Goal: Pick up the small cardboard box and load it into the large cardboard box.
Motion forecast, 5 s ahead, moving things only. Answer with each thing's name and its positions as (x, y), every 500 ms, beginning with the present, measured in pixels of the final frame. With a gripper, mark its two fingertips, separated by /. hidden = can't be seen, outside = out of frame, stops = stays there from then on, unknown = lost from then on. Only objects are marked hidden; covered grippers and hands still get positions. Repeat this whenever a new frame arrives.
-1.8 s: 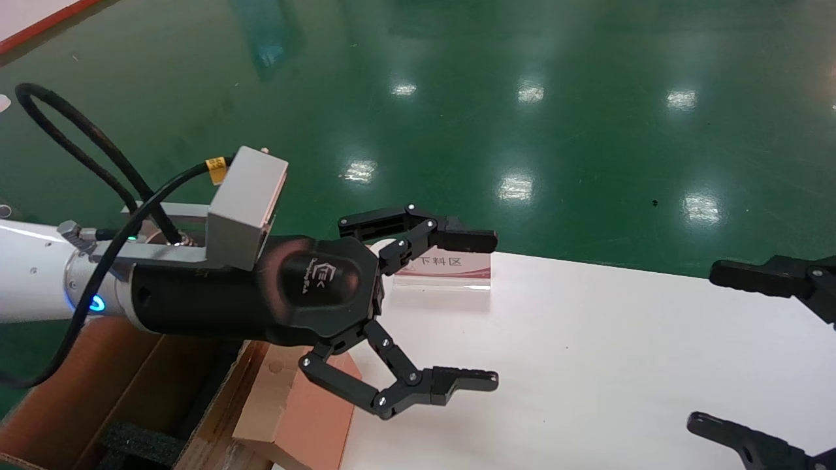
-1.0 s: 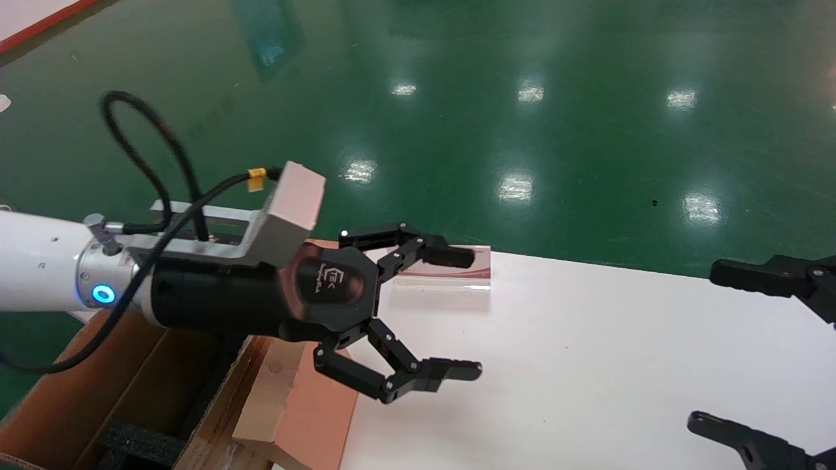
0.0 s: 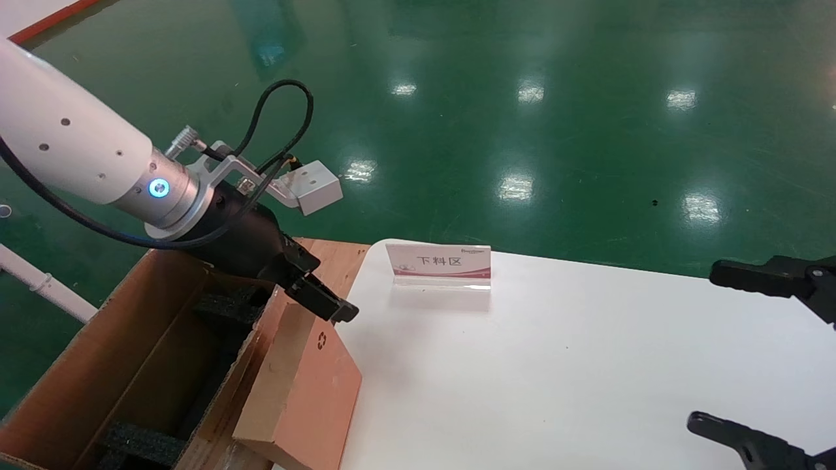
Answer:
small cardboard box: (302, 394) (302, 394) (302, 394) (302, 394) (300, 393) (299, 393) (296, 393) (290, 396) (294, 274) (221, 205) (132, 268)
robot's left gripper: (365, 321)/(341, 278) (337, 335)/(309, 293) (318, 358)/(289, 317) (309, 375)/(279, 334) (304, 386)/(275, 344) (304, 388)/(276, 347) (303, 386)/(278, 350) (302, 377)/(287, 355) (307, 278)/(298, 268) (239, 176)/(229, 165) (141, 253)/(131, 243)
robot's right gripper: (697, 428)/(712, 270) (697, 428)/(712, 270) (697, 428)/(712, 270) (697, 428)/(712, 270) (697, 428)/(712, 270) (696, 427)/(711, 271) (686, 409)/(699, 279) (671, 372)/(680, 301) (667, 343)/(670, 324) stops

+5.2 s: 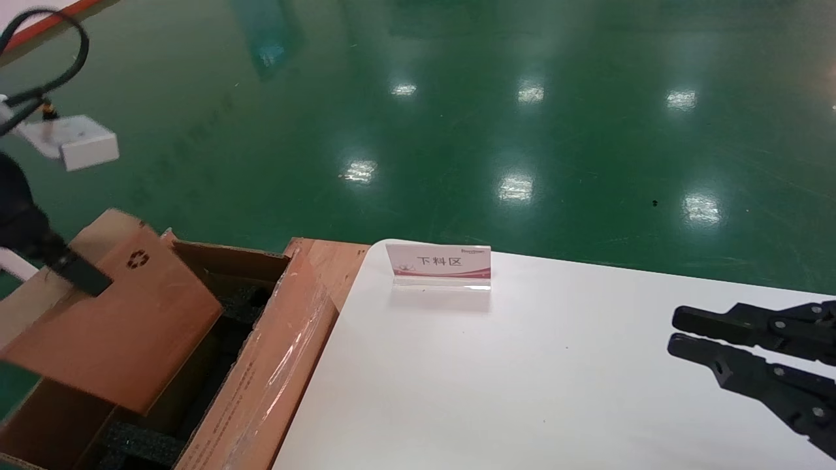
small cardboard box: (106, 313) (102, 342) (104, 351) (104, 346) (107, 345) (110, 345) (115, 341) (120, 326) (129, 346) (130, 353) (148, 367)
robot's left gripper: (122, 280)/(112, 270) (111, 314)/(101, 306) (113, 326)/(103, 319) (110, 323)/(100, 316) (107, 319)/(97, 312) (116, 320)/(108, 315) (127, 310)/(119, 305) (134, 300)/(127, 295) (140, 318)/(133, 314) (140, 327)/(133, 323) (142, 329)/(129, 320)
robot's right gripper: (667, 341)/(669, 325) (669, 365)/(677, 305) (684, 405)/(697, 281) (696, 425)/(710, 271) stops

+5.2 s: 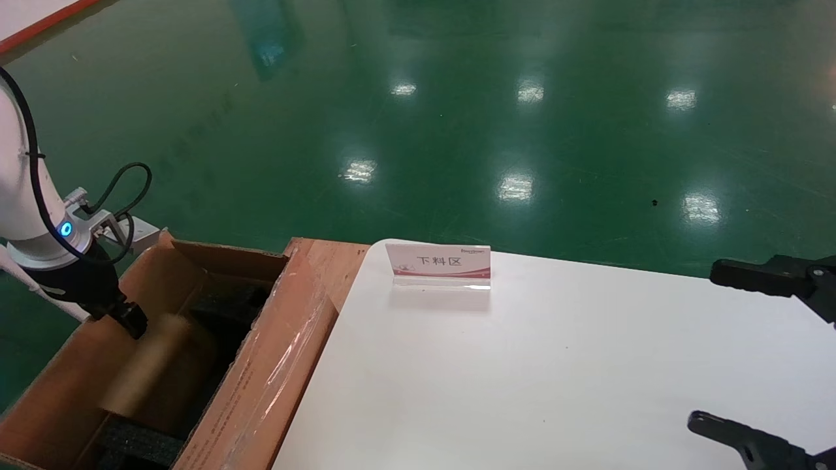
small cardboard box: (159, 375) (184, 390) stops
robot's left gripper: (145, 329)/(127, 317) (196, 277)/(167, 253) (255, 222)/(223, 192) (364, 277)/(342, 243) (460, 332)/(445, 284) (514, 362)/(506, 288) (501, 379)/(502, 268) (490, 382)/(493, 263) stops

